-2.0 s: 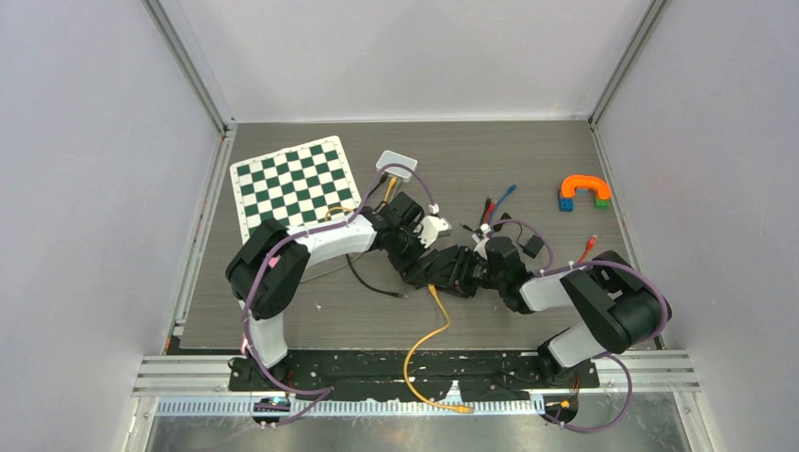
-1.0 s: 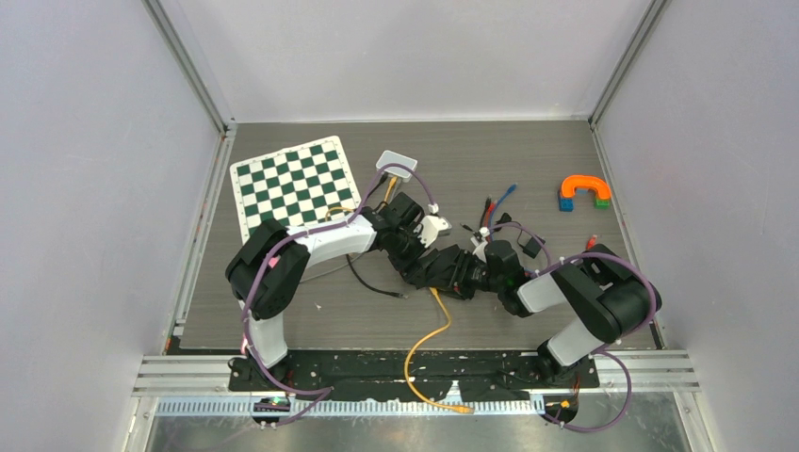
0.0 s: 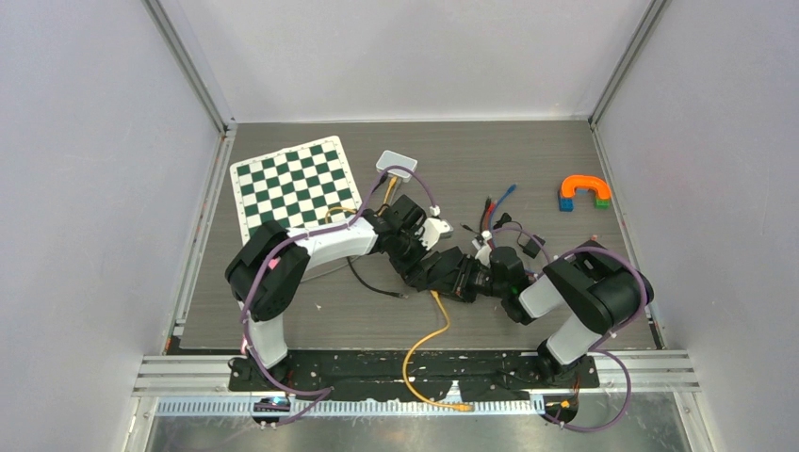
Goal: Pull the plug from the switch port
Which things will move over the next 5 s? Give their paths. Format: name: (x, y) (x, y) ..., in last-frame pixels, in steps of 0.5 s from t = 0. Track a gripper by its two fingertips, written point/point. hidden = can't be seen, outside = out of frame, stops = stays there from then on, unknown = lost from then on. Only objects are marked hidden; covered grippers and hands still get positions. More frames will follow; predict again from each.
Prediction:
long yellow ethernet cable: (409, 355) (411, 351) (413, 344) (416, 338) (438, 322) (476, 300) (514, 278) (513, 276) (504, 277) stops
robot's left gripper: (410, 268)/(423, 285) (408, 268)/(421, 286) (407, 267)/(420, 284) (405, 266)/(419, 285) (395, 259)/(416, 282) (391, 237)/(416, 262) (393, 243)/(416, 269) (392, 244)/(415, 270) (389, 243)/(413, 269) stops
robot's right gripper: (429, 286)/(430, 288) (428, 289)/(430, 290) (428, 292)/(429, 293) (444, 281)/(446, 281) (487, 244)/(490, 244) (562, 190)/(566, 190) (563, 206)/(567, 207) (511, 214)/(513, 215) (496, 203)/(514, 203) (484, 246)/(502, 246) (484, 272)/(494, 273)

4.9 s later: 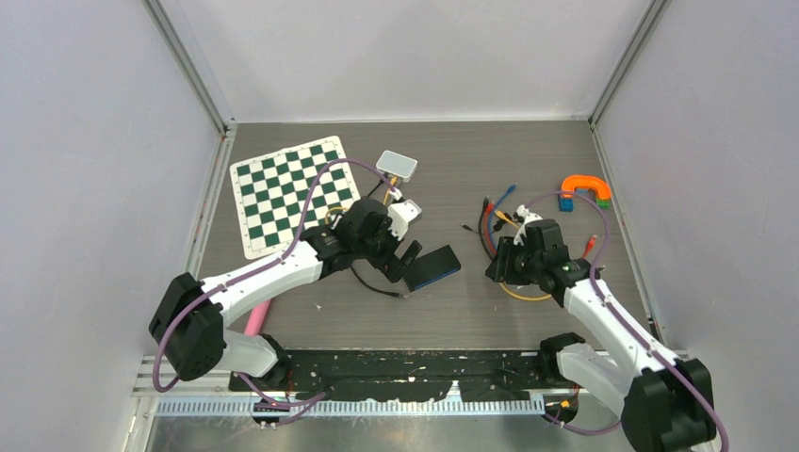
long yellow ethernet cable: (503, 277) (504, 274) (514, 265) (515, 262) (519, 256) (519, 255) (519, 250) stops
robot's left gripper: (385, 242)/(410, 268) (383, 246)/(408, 271) (383, 246)/(408, 272) (383, 247)/(408, 272) (367, 241)/(396, 265) (313, 234)/(353, 238) (290, 247)/(329, 244) (282, 250)/(322, 245) stops
robot's right gripper: (487, 273)/(499, 274) (497, 271)/(498, 271) (506, 248)/(507, 248) (505, 252)/(507, 251) (513, 239)/(529, 234) (449, 250)/(474, 243) (397, 281)/(422, 268) (399, 277)/(425, 261) (421, 250)/(448, 241) (449, 240)/(478, 236) (449, 242)/(478, 238)

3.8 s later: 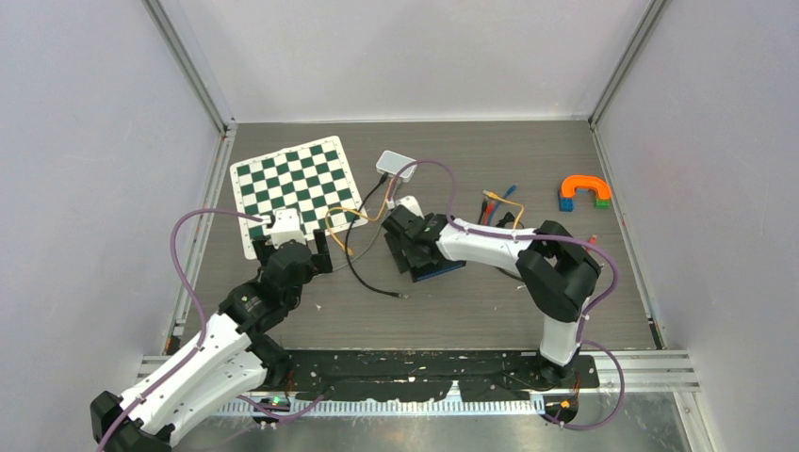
black network switch: (436, 261) (439, 259) (443, 258) (446, 256) (449, 255) (453, 253) (456, 252) (460, 250) (463, 249) stops
short yellow ethernet cable: (353, 212) (355, 213) (356, 213) (358, 214) (359, 214) (361, 215) (362, 216) (364, 216) (365, 217) (367, 217) (370, 222)
long black ethernet cable: (514, 275) (516, 275) (518, 274) (520, 274) (522, 274) (524, 274) (526, 274) (528, 274) stops
robot's left gripper: (282, 250)/(322, 245) (285, 252)/(325, 247) (287, 252)/(326, 248) (293, 252)/(330, 248) (310, 247)/(345, 245) (326, 226)/(356, 225) (324, 226)/(354, 225) (324, 216)/(352, 216) (326, 220)/(355, 220) (341, 225)/(349, 225) (355, 244)/(359, 244)
robot's right gripper: (409, 262)/(436, 250) (436, 244)/(464, 237) (451, 241)/(480, 237) (439, 239)/(466, 236) (410, 266)/(431, 262) (404, 271)/(424, 267) stops

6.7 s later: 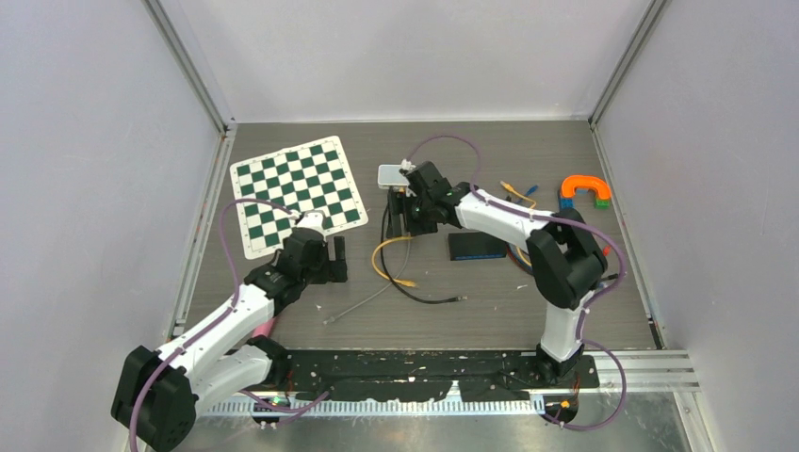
small white network switch: (397, 176) (401, 181) (406, 186) (410, 191) (415, 196) (419, 201) (424, 206) stops
short yellow ethernet cable: (387, 243) (390, 250) (393, 257) (396, 264) (399, 271) (401, 278) (404, 285) stops
short black cable: (387, 268) (388, 274) (388, 279) (389, 285) (389, 290) (390, 295) (391, 301) stops
grey ethernet cable: (396, 276) (397, 281) (398, 286) (400, 292) (401, 297) (402, 302) stops
robot's left gripper: (311, 266)/(344, 265) (310, 268)/(344, 268) (329, 270)/(360, 271) (357, 279)/(383, 278) (383, 283)/(404, 283) (393, 287)/(403, 287) (394, 278)/(396, 278) (385, 262)/(388, 263) (375, 265)/(394, 267) (374, 289)/(394, 290) (383, 299)/(395, 300)
robot's right gripper: (388, 236)/(410, 234) (395, 280)/(411, 271) (411, 302)/(424, 290) (417, 272)/(437, 266) (421, 293)/(436, 294) (416, 294)/(429, 296) (417, 294)/(428, 296) (421, 294)/(433, 295) (426, 311)/(436, 309) stops

